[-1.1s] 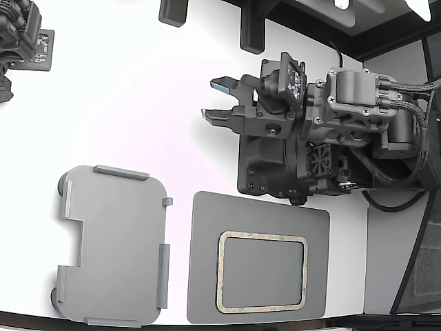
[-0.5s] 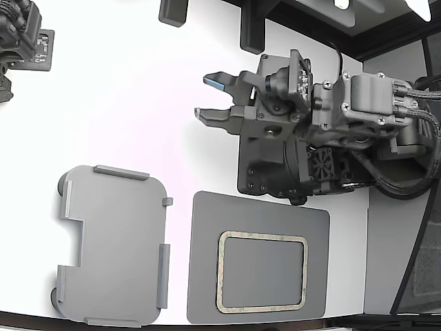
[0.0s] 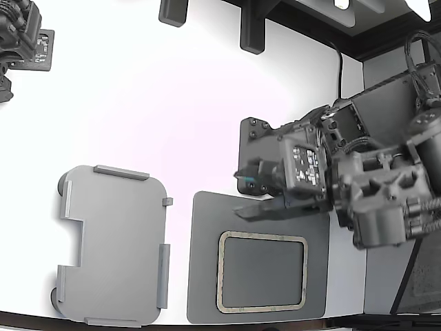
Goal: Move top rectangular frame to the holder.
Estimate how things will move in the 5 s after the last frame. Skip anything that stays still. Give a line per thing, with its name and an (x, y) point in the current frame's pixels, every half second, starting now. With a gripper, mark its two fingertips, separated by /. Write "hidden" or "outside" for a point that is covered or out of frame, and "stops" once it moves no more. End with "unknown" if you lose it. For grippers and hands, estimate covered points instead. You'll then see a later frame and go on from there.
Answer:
thin beige rectangular frame: (263, 272) (263, 272) (263, 272) (263, 272) (263, 272) (263, 273) (264, 279) (245, 296) (168, 275) (129, 260) (118, 248)
right gripper: (235, 175)/(234, 211) (270, 233)/(269, 252) (258, 232)/(257, 250) (252, 231)/(252, 248) (251, 232)/(250, 244) (251, 234)/(251, 239) (251, 238)/(250, 242) (241, 248)/(239, 252) (199, 234)/(198, 238) (165, 225)/(164, 228) (155, 219)/(153, 221)

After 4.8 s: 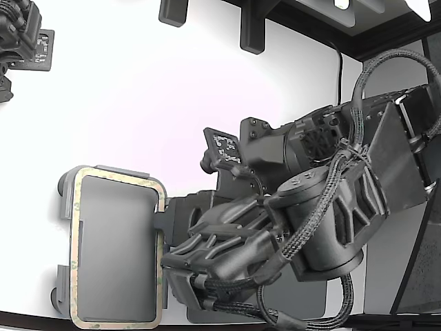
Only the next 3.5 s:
right gripper: (155, 219)/(154, 221) (154, 219)/(153, 221) (154, 219)/(152, 221) (155, 219)/(153, 221) (147, 208)/(145, 218) (171, 136)/(163, 157) (197, 86)/(188, 115) (208, 88)/(201, 119)

